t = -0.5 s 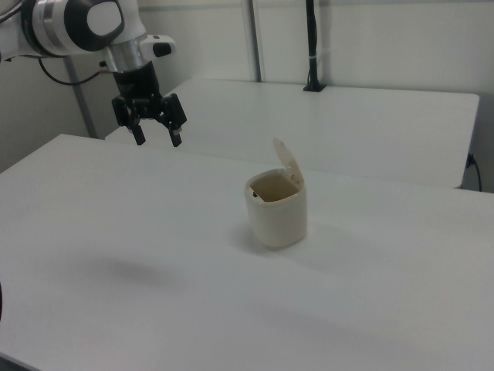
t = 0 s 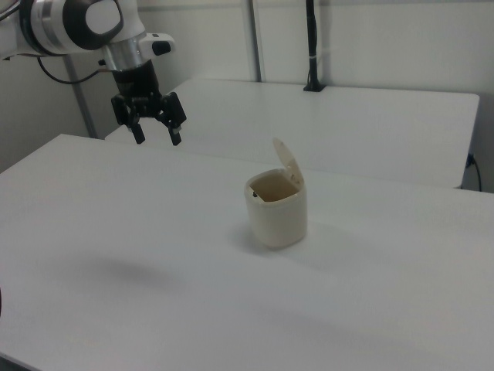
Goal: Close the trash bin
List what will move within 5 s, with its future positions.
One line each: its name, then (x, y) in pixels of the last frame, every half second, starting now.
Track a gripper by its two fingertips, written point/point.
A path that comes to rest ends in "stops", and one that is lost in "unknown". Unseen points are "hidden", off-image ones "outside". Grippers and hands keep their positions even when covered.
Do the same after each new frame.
cream trash bin lid: (289, 164) (289, 164) (289, 164) (289, 164) (289, 164) (289, 164) (289, 164) (286, 166) (282, 171) (279, 178) (275, 185)
gripper: (178, 143)/(145, 142) (178, 143)/(145, 142) (169, 150)/(159, 150) (165, 151)/(165, 151) (205, 143)/(204, 143) (263, 115)/(263, 115) (297, 124)/(297, 124) (295, 139)/(294, 139) (278, 168)/(277, 167) (261, 183)/(261, 183) (262, 189)/(262, 189)

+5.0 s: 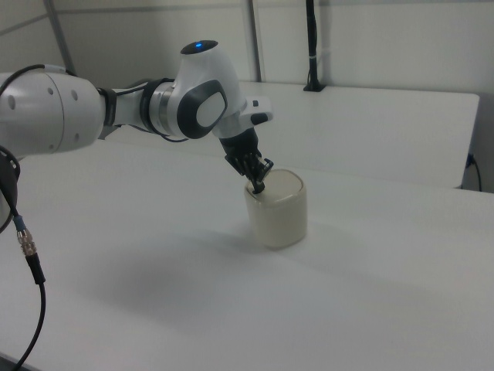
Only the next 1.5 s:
gripper: (262, 189)/(262, 189) (262, 189)/(262, 189) (220, 152)/(220, 152) (154, 144)/(153, 144)

